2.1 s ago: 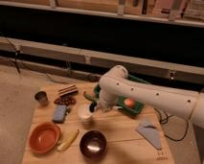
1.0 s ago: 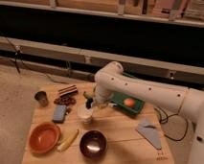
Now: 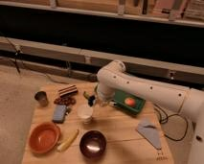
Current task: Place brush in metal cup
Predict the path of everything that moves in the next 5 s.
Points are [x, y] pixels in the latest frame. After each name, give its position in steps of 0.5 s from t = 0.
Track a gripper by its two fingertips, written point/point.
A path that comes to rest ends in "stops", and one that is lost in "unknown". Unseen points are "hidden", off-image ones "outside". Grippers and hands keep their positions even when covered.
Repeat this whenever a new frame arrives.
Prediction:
white dish brush with dark bristles: [102, 102] [98, 94] [88, 81] [75, 79] [65, 79] [57, 79] [52, 78] [47, 77] [42, 77] [34, 79] [27, 82]
robot's right gripper: [102, 106]/[101, 105] [98, 98]/[97, 97] [87, 86]/[86, 85] [75, 84]/[74, 83] [65, 86]/[65, 85] [57, 85]/[56, 84] [54, 84]/[53, 84] [47, 82]/[46, 82] [45, 82]/[45, 82] [36, 85]/[35, 84] [29, 89]/[28, 89]

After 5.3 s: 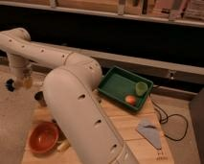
white dish brush with dark bristles: [24, 84] [20, 86] [19, 87] [19, 87] [19, 87] [19, 87] [21, 87] [23, 86] [24, 86] [26, 85] [21, 101]
robot's right gripper: [29, 91]/[28, 90] [26, 94]/[25, 93] [24, 94]/[23, 93] [23, 96]/[22, 95] [22, 98]/[21, 97] [26, 98]/[23, 95] [29, 97]/[24, 94] [29, 95]/[28, 94] [32, 96]/[23, 92] [37, 96]/[22, 88] [38, 96]/[22, 88]

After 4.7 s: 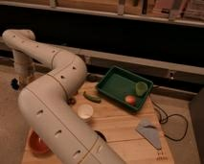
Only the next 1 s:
white dish brush with dark bristles: [28, 85] [16, 112] [4, 139]

